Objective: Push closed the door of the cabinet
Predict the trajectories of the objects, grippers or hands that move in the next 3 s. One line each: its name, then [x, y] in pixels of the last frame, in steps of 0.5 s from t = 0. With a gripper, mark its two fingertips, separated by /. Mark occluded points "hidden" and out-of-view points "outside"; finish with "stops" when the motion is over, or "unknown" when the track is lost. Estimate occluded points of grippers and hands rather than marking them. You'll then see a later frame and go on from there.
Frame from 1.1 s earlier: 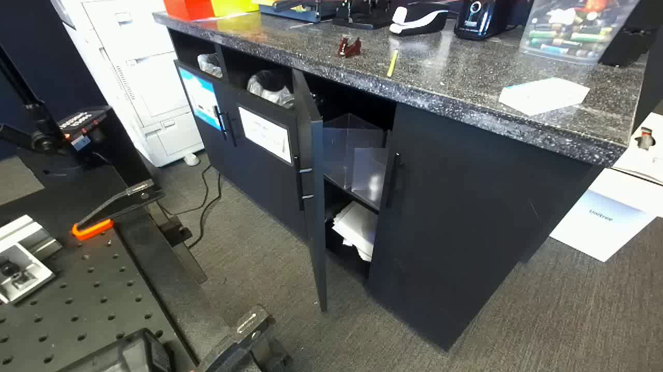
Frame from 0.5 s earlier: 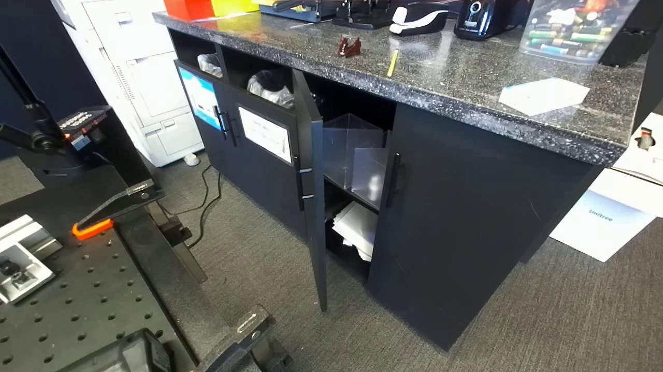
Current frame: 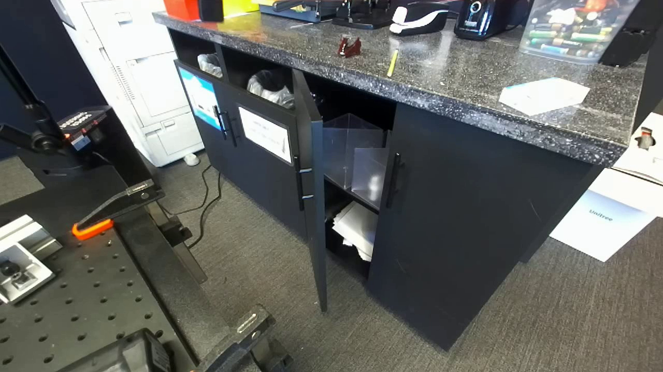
black cabinet door with bar handle: [310, 186] [310, 186] [310, 186] [317, 184] [329, 180] [339, 178] [339, 178]
gripper: [212, 20]/outside [257, 124]/[244, 96] [291, 147]/[280, 121] [330, 148]/[316, 126] [371, 136]/[353, 119] [391, 147]/[371, 132] [332, 103]/[312, 88]

